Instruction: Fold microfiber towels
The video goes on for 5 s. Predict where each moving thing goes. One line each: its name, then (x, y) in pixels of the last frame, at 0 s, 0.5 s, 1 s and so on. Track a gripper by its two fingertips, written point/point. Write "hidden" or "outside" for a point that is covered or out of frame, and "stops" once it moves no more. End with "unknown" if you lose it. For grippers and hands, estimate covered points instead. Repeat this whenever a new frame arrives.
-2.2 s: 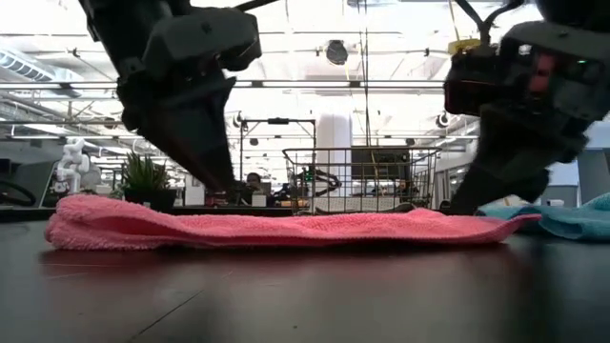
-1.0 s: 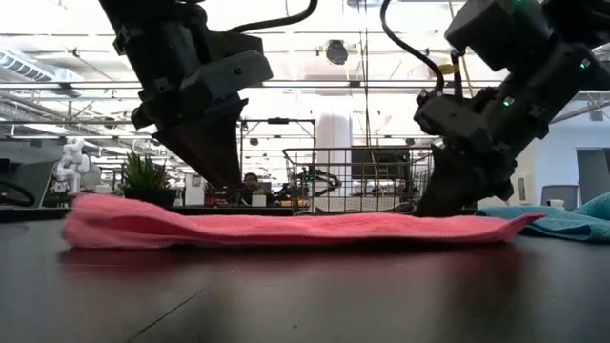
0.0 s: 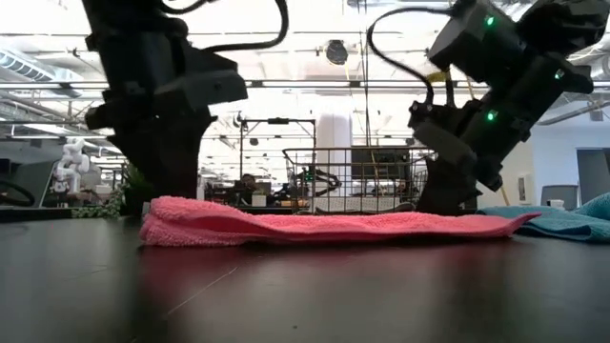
left gripper: (177, 215)/(189, 212) (177, 219)/(189, 216) (202, 217)/(212, 215) (212, 208)/(219, 205) (215, 178)/(224, 176) (217, 178)/(226, 176) (217, 178)/(226, 176) (217, 178)/(226, 176) (217, 178)/(226, 176) (217, 171)/(224, 169) (236, 164)/(248, 161)
right gripper: (421, 219)/(417, 215) (374, 91)/(372, 86) (377, 91)/(375, 85) (391, 112)/(386, 106) (432, 120)/(427, 116) (454, 160)/(448, 157) (459, 201)/(452, 197) (446, 217)/(437, 214) stops

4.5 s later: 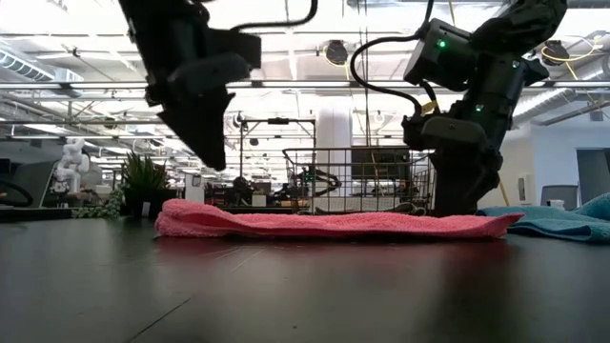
pink microfiber towel: (334, 223) (334, 223) (334, 223) (338, 223) (343, 221) (358, 213) (370, 204) (376, 202) (370, 198) (383, 202) (384, 199)
left gripper: (217, 171)/(224, 169) (236, 164)/(248, 161) (225, 170)/(240, 167) (185, 196)/(199, 193) (170, 223)/(185, 217) (167, 233)/(184, 227) (176, 232)/(193, 227) (187, 233)/(204, 227) (175, 203)/(193, 197) (189, 201)/(203, 195) (186, 227)/(201, 223)
right gripper: (446, 221)/(437, 218) (445, 221)/(436, 218) (443, 221)/(435, 218) (438, 216)/(431, 212) (427, 202)/(421, 198) (421, 175)/(416, 171) (424, 153)/(419, 150) (423, 149)/(418, 145) (426, 151)/(421, 147) (424, 151)/(419, 147) (420, 146)/(415, 142)

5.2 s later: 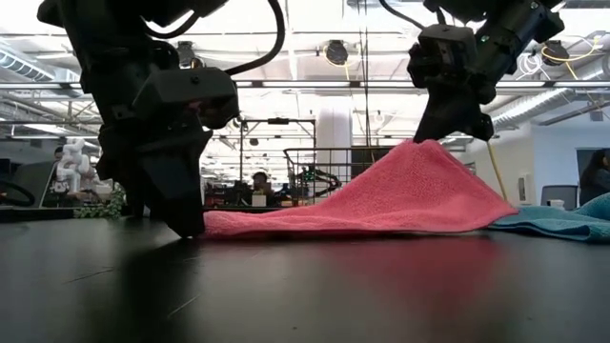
pink microfiber towel: (385, 198) (363, 187) (329, 190) (287, 203) (270, 212) (269, 214) (272, 215) (277, 216) (282, 217) (284, 217) (264, 223)
left gripper: (185, 237)/(200, 234) (185, 237)/(200, 234) (184, 237)/(200, 234) (183, 237)/(199, 234) (153, 238)/(167, 233) (152, 200)/(166, 194) (177, 172)/(192, 166) (198, 168)/(213, 162) (219, 164)/(233, 157) (246, 180)/(264, 173) (243, 210)/(261, 204)
right gripper: (418, 144)/(414, 140) (367, 128)/(362, 124) (314, 135)/(309, 131) (260, 158)/(255, 153) (237, 159)/(227, 148) (269, 173)/(256, 156) (295, 188)/(285, 173) (303, 192)/(295, 182) (311, 197)/(306, 192) (314, 204)/(309, 200) (321, 209)/(315, 205)

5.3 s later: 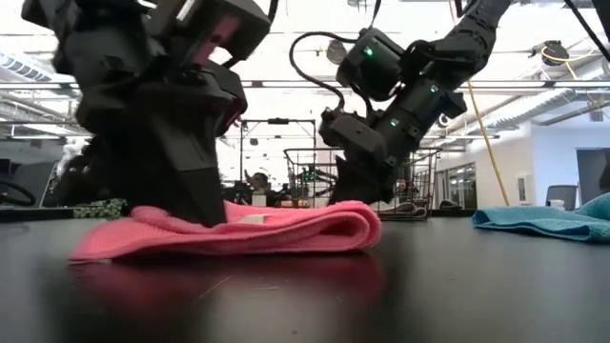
pink microfiber towel: (234, 231) (250, 227) (295, 222) (297, 222) (303, 219) (313, 215) stops
left gripper: (210, 229)/(223, 224) (229, 230)/(240, 225) (278, 222)/(287, 218) (272, 225)/(280, 221) (236, 234)/(249, 224) (212, 193)/(230, 179) (243, 153)/(253, 144) (257, 173)/(264, 167) (261, 199)/(271, 190) (260, 219)/(274, 205) (280, 198)/(291, 181)
right gripper: (332, 210)/(327, 206) (310, 188)/(306, 183) (313, 204)/(308, 199) (327, 209)/(322, 205) (336, 210)/(332, 206) stops

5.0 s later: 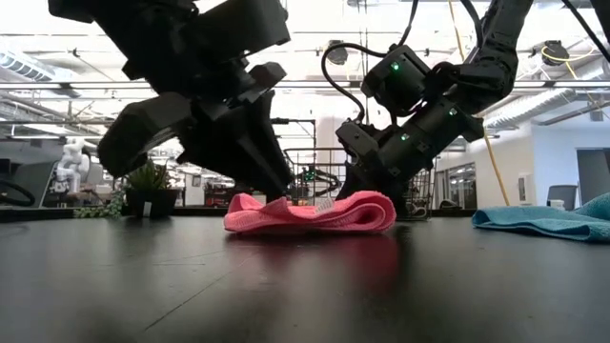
pink microfiber towel: (313, 215) (313, 215) (307, 216) (304, 216) (303, 216) (302, 215) (299, 210) (292, 209) (290, 215) stops
left gripper: (280, 198)/(291, 181) (272, 219)/(281, 200) (254, 222)/(264, 205) (256, 209)/(267, 196) (261, 210)/(270, 199) (261, 208)/(268, 198) (253, 189)/(259, 182) (234, 186)/(239, 180) (216, 214)/(223, 207) (212, 148)/(214, 142) (248, 208)/(259, 204)

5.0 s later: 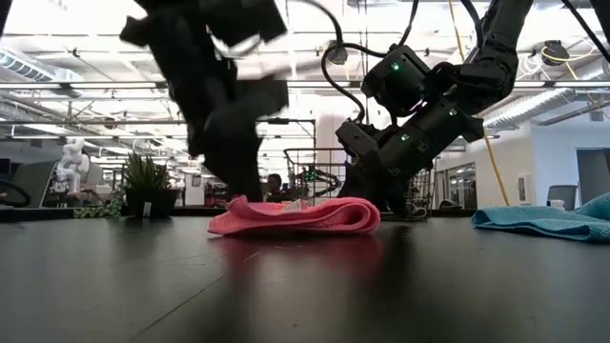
pink microfiber towel: (294, 216) (300, 217) (319, 218) (330, 218) stops
left gripper: (248, 208)/(259, 204) (249, 213)/(261, 210) (260, 216)/(271, 214) (267, 217)/(278, 214) (267, 217)/(278, 214) (267, 217)/(278, 214) (267, 217)/(278, 214) (265, 191)/(274, 187) (261, 160)/(271, 154) (259, 183)/(279, 175) (258, 206)/(287, 196)
right gripper: (337, 209)/(334, 204) (347, 179)/(343, 174) (368, 197)/(364, 192) (372, 183)/(368, 178) (390, 197)/(385, 191) (387, 213)/(381, 208) (377, 214)/(372, 209) (375, 211)/(369, 206) (379, 209)/(374, 204) stops

